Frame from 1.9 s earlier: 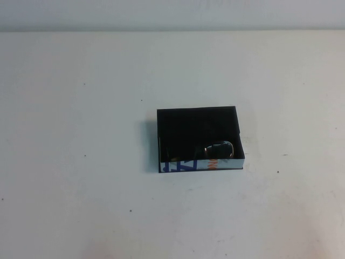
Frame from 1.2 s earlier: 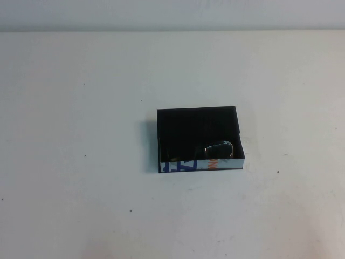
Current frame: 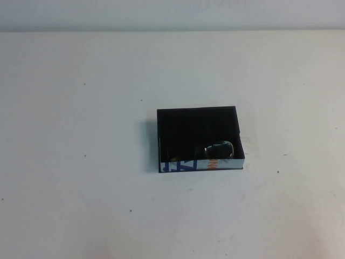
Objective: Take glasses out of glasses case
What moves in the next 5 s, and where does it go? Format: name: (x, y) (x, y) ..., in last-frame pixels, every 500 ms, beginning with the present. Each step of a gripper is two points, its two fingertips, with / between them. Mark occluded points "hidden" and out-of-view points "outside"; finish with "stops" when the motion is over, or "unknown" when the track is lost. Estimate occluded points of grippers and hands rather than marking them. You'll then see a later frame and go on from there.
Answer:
black-framed glasses: (200, 152) (200, 152) (200, 152) (201, 153) (201, 155) (201, 158) (202, 159) (202, 157) (229, 103) (302, 167) (301, 169)
black robot gripper: outside outside outside (275, 134)/(307, 153) (247, 141)/(269, 157) (219, 148)/(231, 161) (204, 153)/(212, 165) (204, 153)/(212, 163) (221, 95)/(228, 104) (288, 146)/(297, 160) (288, 146)/(298, 163)

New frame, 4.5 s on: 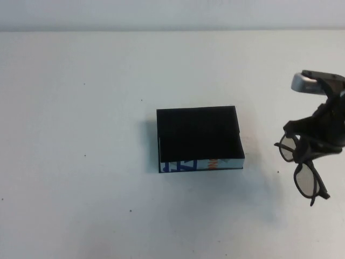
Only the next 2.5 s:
black robot gripper: (288, 146)/(297, 160) (288, 146)/(298, 163) (298, 125)/(302, 140) outside outside outside

